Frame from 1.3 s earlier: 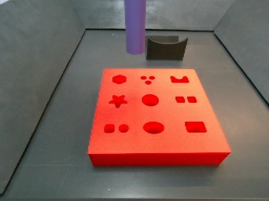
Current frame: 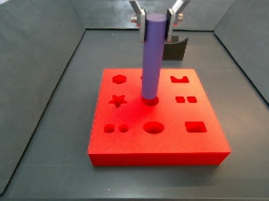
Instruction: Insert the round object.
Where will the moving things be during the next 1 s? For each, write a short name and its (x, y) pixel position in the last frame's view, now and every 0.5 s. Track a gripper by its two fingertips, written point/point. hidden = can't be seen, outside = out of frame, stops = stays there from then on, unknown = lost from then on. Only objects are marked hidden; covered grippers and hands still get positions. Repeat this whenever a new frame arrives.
purple cylinder: (153, 57) (153, 66) (150, 77)
robot gripper: (143, 41)/(167, 41) (143, 50)/(167, 50) (141, 63)/(164, 63)

